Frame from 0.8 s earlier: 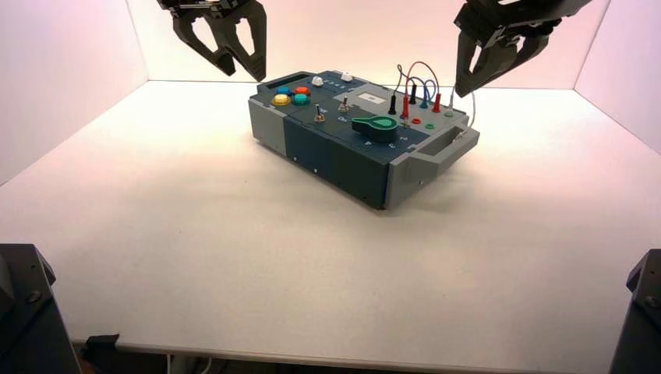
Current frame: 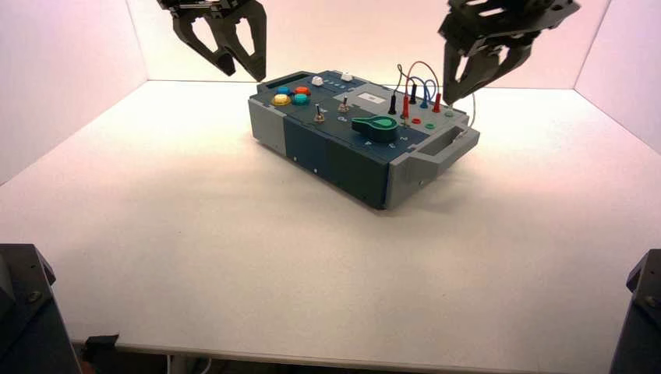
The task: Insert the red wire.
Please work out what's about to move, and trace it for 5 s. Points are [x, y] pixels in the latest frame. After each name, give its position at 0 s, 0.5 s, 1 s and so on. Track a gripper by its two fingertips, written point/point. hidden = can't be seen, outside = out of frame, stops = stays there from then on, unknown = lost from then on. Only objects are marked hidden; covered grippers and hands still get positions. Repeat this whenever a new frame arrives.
right gripper: [444, 100]/[449, 104] [416, 106]/[427, 103] [396, 111]/[412, 102] [403, 111]/[419, 103] [402, 108]/[413, 103] [405, 104]/[411, 101] [409, 101]/[415, 99] [412, 99]/[418, 97] stops

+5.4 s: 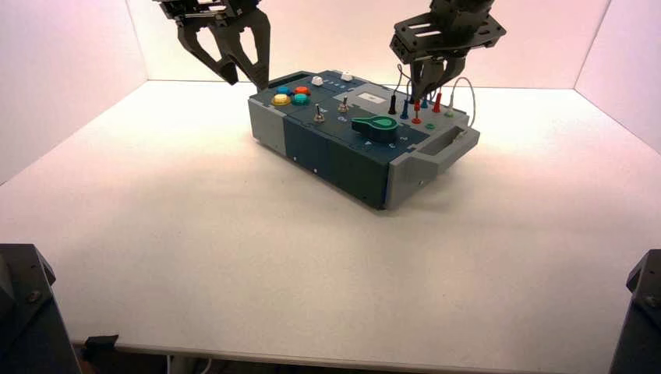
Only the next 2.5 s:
right gripper: [414, 101]/[419, 99] [413, 104]/[418, 102] [417, 113]/[428, 110] [429, 71]/[448, 66] [474, 38]/[486, 38] [510, 35]/[514, 40]

